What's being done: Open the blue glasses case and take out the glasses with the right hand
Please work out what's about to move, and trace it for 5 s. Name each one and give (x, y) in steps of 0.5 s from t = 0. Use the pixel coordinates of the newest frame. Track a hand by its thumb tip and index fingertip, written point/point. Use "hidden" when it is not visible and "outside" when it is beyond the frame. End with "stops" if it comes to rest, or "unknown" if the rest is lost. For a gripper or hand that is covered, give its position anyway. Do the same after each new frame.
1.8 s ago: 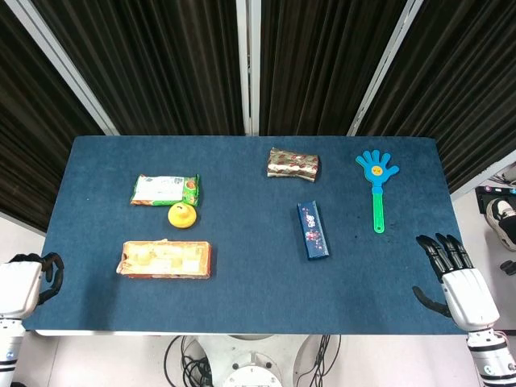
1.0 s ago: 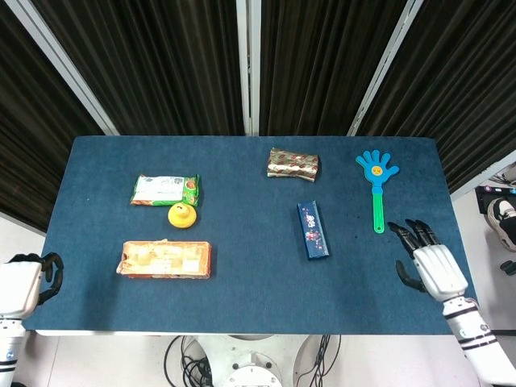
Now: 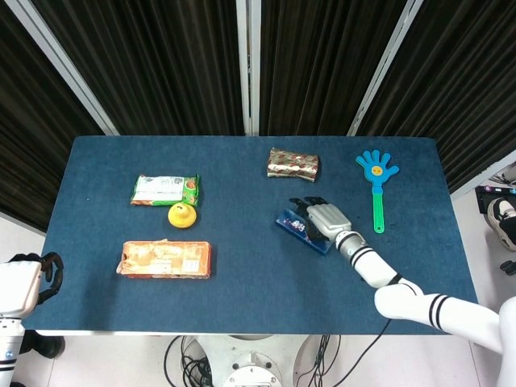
blue glasses case: (305, 232) (300, 232) (300, 232) (300, 232) (300, 232) (299, 232) (303, 233) (303, 223) (303, 223) (306, 215) (306, 214)
thin-framed glasses: hidden hidden hidden hidden hidden hidden (304, 234) (304, 234) (304, 234) hidden (300, 222)
right hand: (306, 222)/(290, 200) (285, 244)/(267, 203) (306, 248)/(285, 207) (306, 243)/(287, 210) (305, 241)/(287, 212) (303, 236)/(288, 214) (310, 227)/(295, 214) (306, 220)/(292, 186) (299, 250)/(276, 207) (283, 228)/(267, 185) (308, 225)/(292, 195)

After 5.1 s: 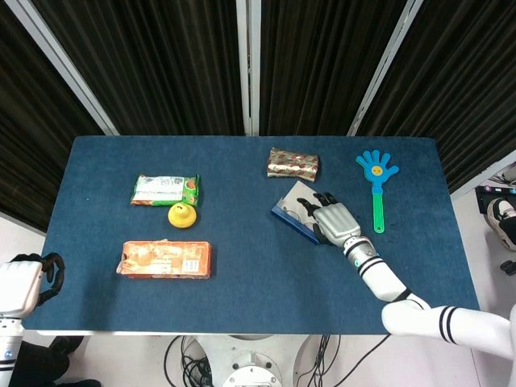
blue glasses case: (306, 214) (304, 218) (294, 238) (293, 240) (293, 240) (281, 236) (284, 232) (285, 239) stops
thin-framed glasses: (300, 222) (297, 223) (283, 231) (281, 233) (281, 233) (271, 227) (276, 221) (281, 226) stops
right hand: (314, 226)/(298, 199) (313, 243)/(293, 220) (282, 247)/(260, 225) (268, 225)/(249, 200) (288, 235)/(266, 201) (268, 225)/(251, 195) (284, 215)/(272, 190) (293, 223)/(281, 198) (287, 222)/(278, 205) (285, 221)/(280, 210) (285, 218)/(280, 209)

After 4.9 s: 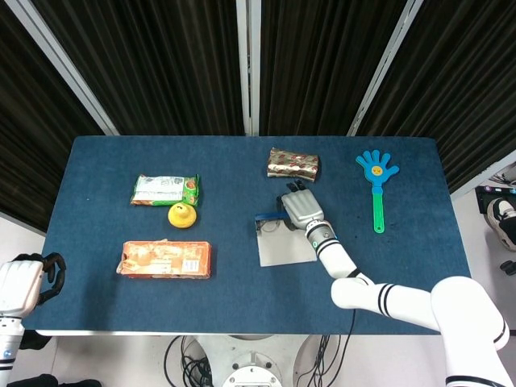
blue glasses case: (285, 238) (287, 231) (289, 226) (288, 226) (287, 225) (287, 225) (285, 223) (285, 223) stops
thin-framed glasses: (281, 225) (282, 219) (283, 218) (284, 228) (283, 228) (282, 228) (282, 228) (284, 233) (287, 237) (283, 244) (261, 274)
right hand: (285, 219)/(280, 210) (286, 214)/(280, 204) (286, 210)/(281, 199) (285, 211)/(278, 198) (287, 222)/(278, 201) (290, 229)/(283, 212) (288, 229)/(285, 222) (287, 231)/(285, 226) (288, 233)/(286, 229) (285, 241)/(282, 238) (268, 274)/(261, 268)

